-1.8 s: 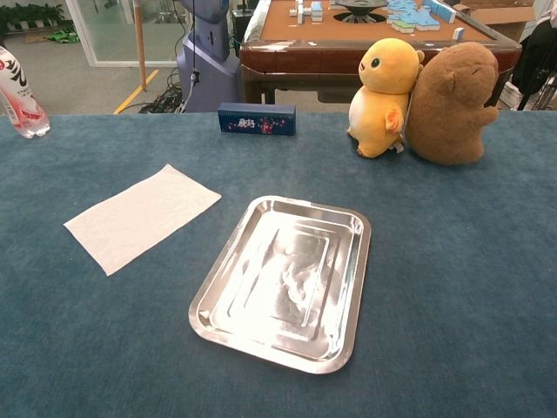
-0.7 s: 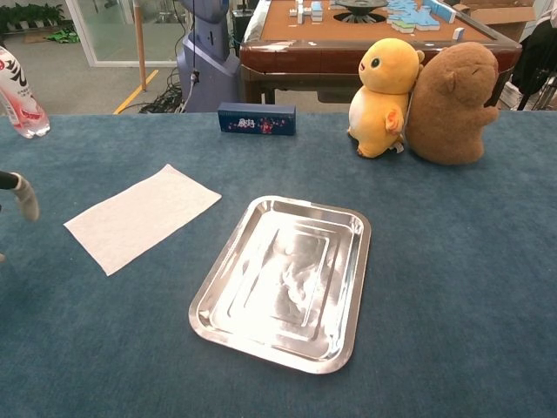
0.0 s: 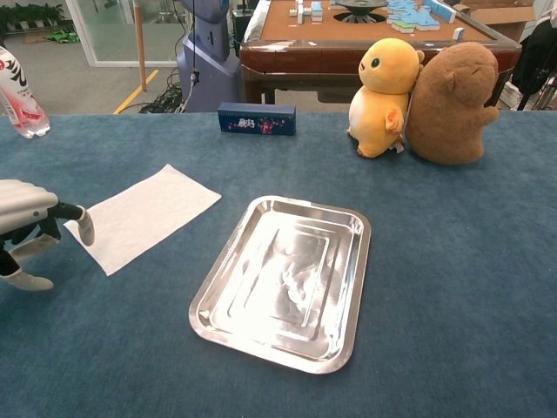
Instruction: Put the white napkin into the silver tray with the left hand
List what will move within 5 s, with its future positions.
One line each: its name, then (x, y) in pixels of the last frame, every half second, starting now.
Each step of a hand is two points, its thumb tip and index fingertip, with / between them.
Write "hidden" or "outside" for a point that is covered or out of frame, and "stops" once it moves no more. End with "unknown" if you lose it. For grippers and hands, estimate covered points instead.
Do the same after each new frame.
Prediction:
left robot hand: (51, 285)/(89, 243) (65, 279)/(98, 239) (78, 276)/(106, 239) (89, 268)/(109, 241) (92, 268)/(110, 245) (92, 270)/(110, 248) (94, 272)/(113, 251) (96, 273)/(112, 253) (98, 272)/(109, 256) stops

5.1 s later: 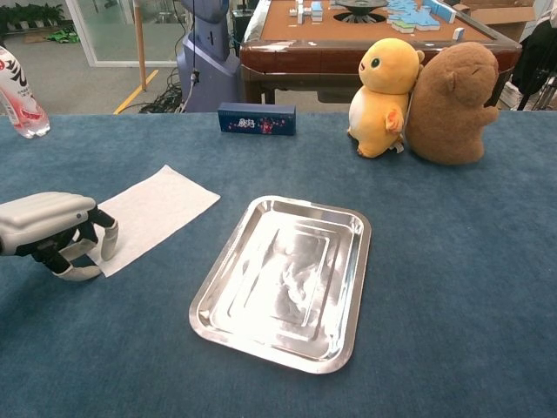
white napkin: (139, 219) (139, 219) (142, 214) (143, 212) (146, 210) (157, 220) (159, 230) (165, 242) (181, 252) (202, 261) (221, 267)
left robot hand: (100, 270)/(105, 259) (101, 270)/(105, 259) (105, 258)/(104, 253) (106, 254)/(105, 250) (111, 245)/(110, 240) (120, 251)/(120, 247) (139, 259)/(138, 255) (160, 268)/(159, 264) (182, 282)/(181, 277) (211, 296)/(211, 292) (237, 307)/(238, 303)

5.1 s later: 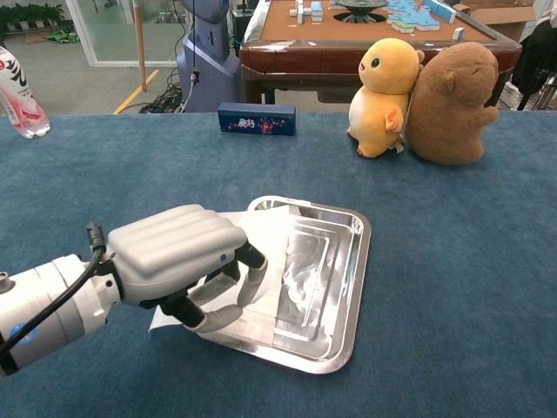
white napkin: (224, 267) (282, 273) (301, 278) (300, 276) (289, 268) (284, 265) (284, 270) stops
left robot hand: (241, 308)/(242, 304) (264, 313)/(265, 309) (270, 327)/(271, 323) (264, 323)/(265, 318) (252, 314)/(254, 309) (253, 312)/(254, 307) (261, 287)/(269, 300) (260, 274)/(287, 274) (245, 262)/(290, 248) (238, 252)/(287, 236) (233, 254)/(277, 243)

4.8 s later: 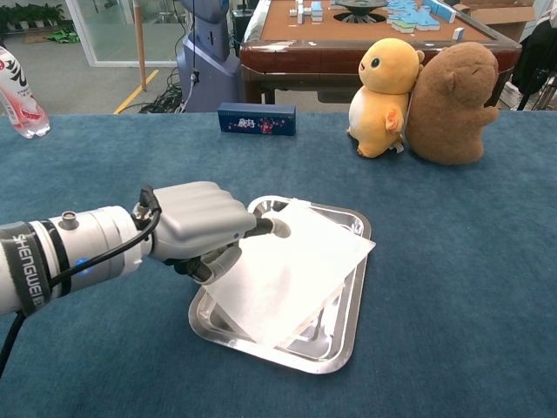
white napkin: (285, 271) (285, 271) (281, 270) (272, 271) (278, 276) (283, 277) stops
left robot hand: (238, 249)/(285, 234) (225, 261)/(265, 256) (215, 264)/(250, 262) (208, 266)/(241, 266) (214, 277)/(247, 276) (221, 280)/(252, 277) (226, 282)/(256, 280) (231, 284)/(259, 283) (234, 283)/(264, 279) (229, 262)/(262, 255) (215, 260)/(247, 257)

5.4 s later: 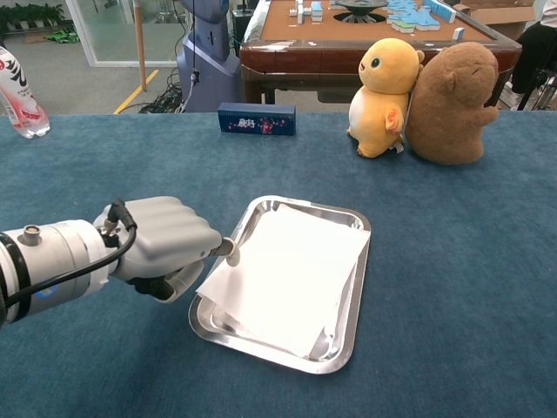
left robot hand: (201, 264)/(233, 265) (205, 276)/(235, 278) (205, 286)/(236, 286) (209, 293)/(241, 293) (212, 298)/(245, 300) (217, 304)/(248, 305) (220, 304)/(251, 305) (221, 307)/(252, 308) (219, 296)/(255, 292) (212, 270)/(265, 244) (138, 242)/(193, 177)

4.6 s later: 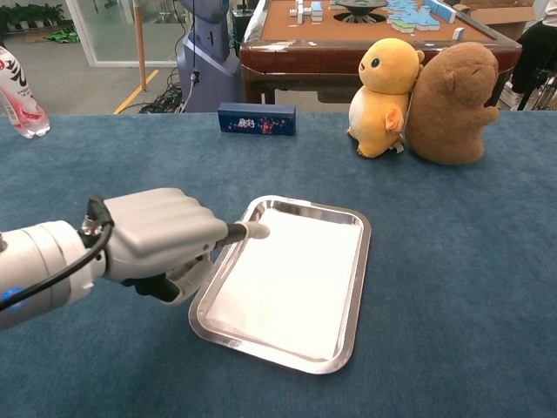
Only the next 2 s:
left robot hand: (210, 264)/(267, 233) (120, 236)/(174, 163) outside outside outside

